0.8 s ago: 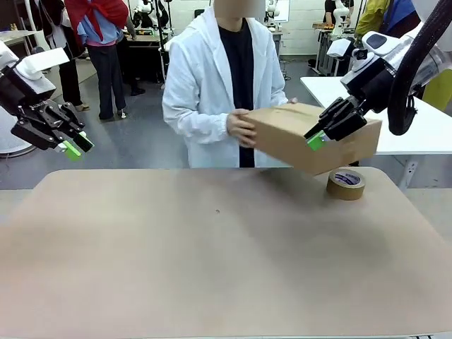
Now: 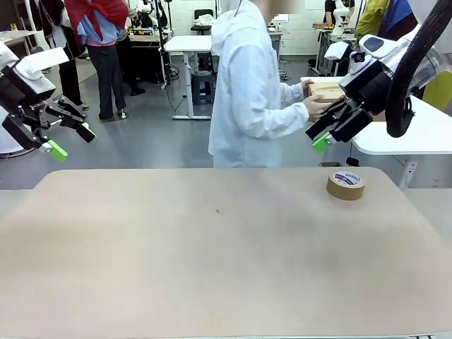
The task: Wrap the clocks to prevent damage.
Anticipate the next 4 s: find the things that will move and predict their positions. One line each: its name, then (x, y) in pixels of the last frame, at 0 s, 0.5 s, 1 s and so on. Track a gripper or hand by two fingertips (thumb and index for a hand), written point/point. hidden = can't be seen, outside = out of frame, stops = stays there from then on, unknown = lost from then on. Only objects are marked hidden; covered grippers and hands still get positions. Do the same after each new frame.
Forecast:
brown cardboard box: (355, 102) (376, 104) (395, 106) (400, 112) (403, 115) stops
hand on the left: (323, 96)/(333, 105) outside outside outside (380, 121)/(392, 129) stops
hand on the right: (313, 83)/(319, 86) (329, 84)/(334, 89) (349, 86)/(353, 90) (356, 92)/(361, 96) (360, 95)/(365, 99) stops
robot's left gripper: (65, 158)/(92, 141) (65, 159)/(92, 141) (64, 155)/(89, 138) (50, 130)/(66, 119) (47, 134)/(57, 124) stops
robot's right gripper: (309, 136)/(315, 149) (309, 136)/(315, 149) (319, 132)/(325, 143) (356, 115)/(366, 117) (366, 124)/(377, 128) stops

